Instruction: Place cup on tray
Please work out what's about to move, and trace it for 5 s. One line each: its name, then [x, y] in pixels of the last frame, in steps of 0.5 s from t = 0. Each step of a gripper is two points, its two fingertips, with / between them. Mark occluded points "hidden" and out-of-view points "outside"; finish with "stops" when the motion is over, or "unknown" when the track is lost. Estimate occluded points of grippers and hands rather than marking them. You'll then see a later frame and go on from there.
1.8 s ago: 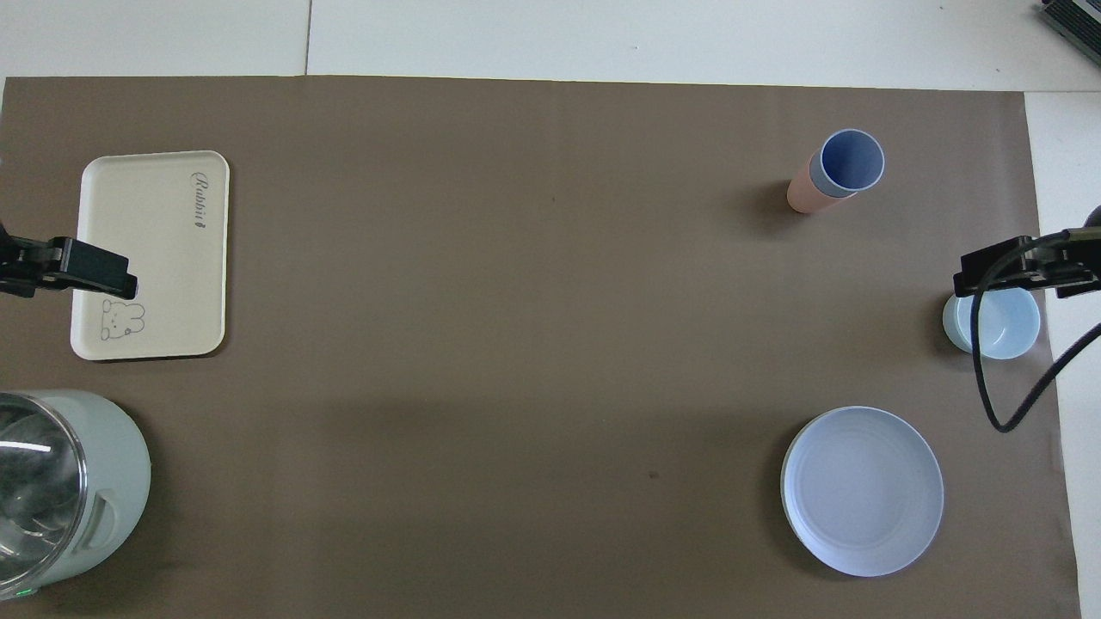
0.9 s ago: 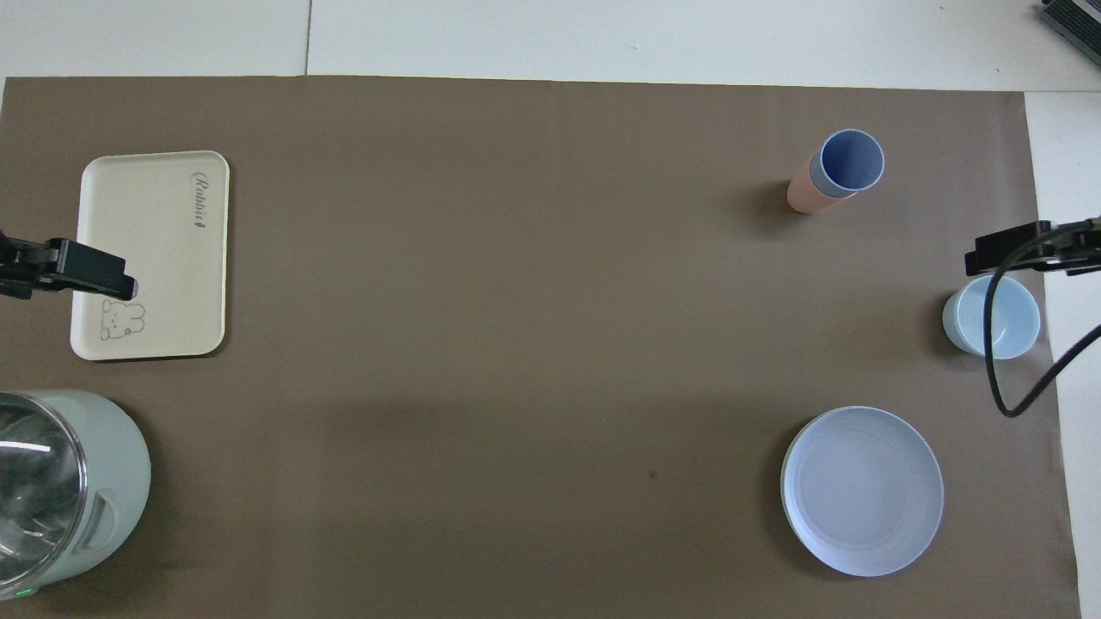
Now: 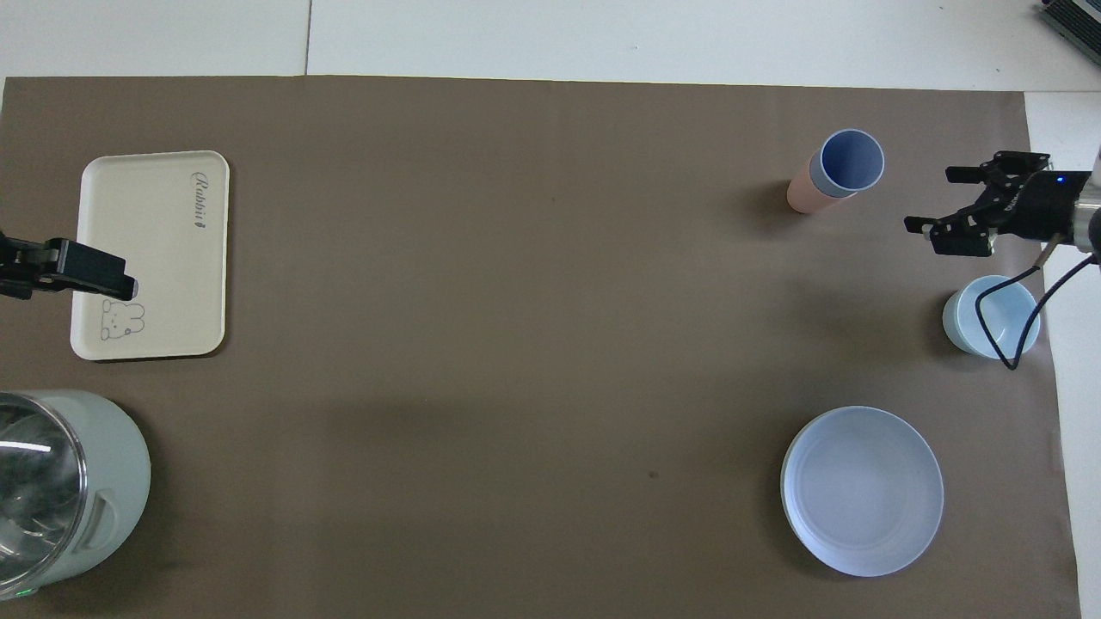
blue cup: [840, 172] [840, 172] [840, 172] [840, 172] [840, 172] [840, 155] [736, 160] [632, 169] [606, 189] stops
pink cup: [828, 181] [828, 181] [828, 181] [828, 181] [828, 181] [831, 164] [741, 170] [651, 179] [629, 198] stops
robot's left gripper: [123, 289]/[28, 289] [123, 289]/[28, 289] [123, 289]/[28, 289] [124, 289]/[28, 289] [131, 290]/[36, 288] [169, 291]/[78, 287] [307, 243]/[232, 255] [479, 152]/[420, 195] [557, 144]/[502, 184] [595, 196]/[554, 219] [570, 200]/[563, 204]
robot's right gripper: [947, 175]/[908, 221] [883, 176]/[853, 220] [854, 157]/[822, 202] [848, 157]/[815, 201] [828, 158]/[799, 197] [821, 128]/[789, 168] [786, 102]/[748, 152] [658, 158]/[624, 216] [634, 175]/[603, 236] stops

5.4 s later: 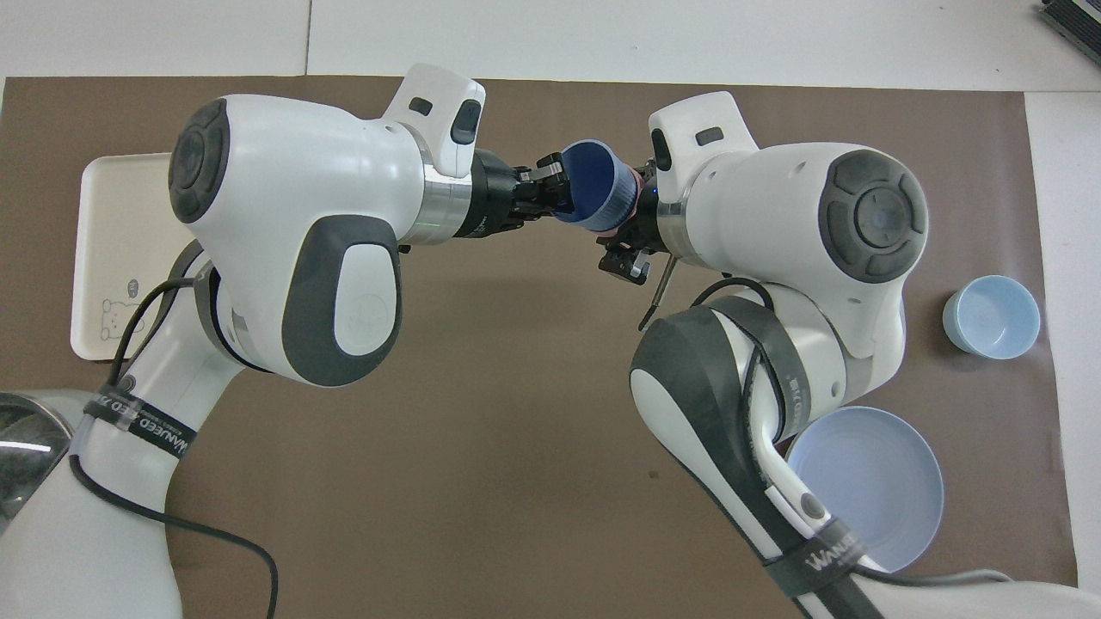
blue cup: [609, 189] [488, 142] [266, 106] [134, 166] [118, 222] [123, 239] stops
pink cup: [630, 199] [640, 196] [739, 135] [843, 120] [870, 149] [849, 172] [842, 183] stops
robot's left gripper: [565, 199]/[560, 202] [447, 150]/[443, 153] [214, 107]/[209, 107] [75, 176]/[71, 176] [80, 220]/[75, 219] [89, 240]/[85, 239] [92, 238]/[75, 234] [91, 236]/[29, 218] [112, 238]/[42, 222] [131, 236]/[47, 220] [155, 241]/[59, 230]
robot's right gripper: [638, 177]/[607, 238] [651, 171]/[619, 231] [755, 110]/[713, 165] [868, 89]/[825, 129] [879, 129]/[847, 164] [854, 155]/[824, 189] [853, 164]/[818, 203] [875, 140]/[836, 184] [942, 131]/[897, 180] [980, 185]/[906, 218] [995, 270]/[904, 271]

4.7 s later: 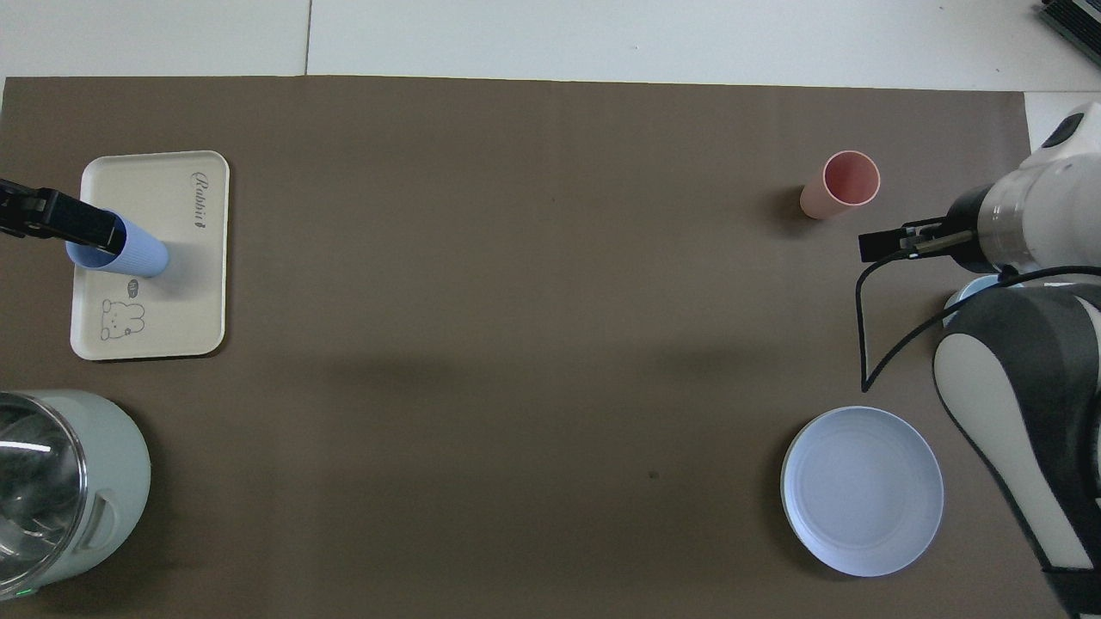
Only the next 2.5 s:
robot's left gripper: [114, 243]/[24, 228] [178, 244]/[83, 234] [176, 260]/[80, 253] [166, 253]/[68, 249] stops
robot's right gripper: [954, 228]/[871, 242] [1034, 285]/[940, 282] [1027, 295]/[934, 292] [1039, 307]/[946, 303] [1044, 314]/[949, 310] [1044, 317]/[949, 313]

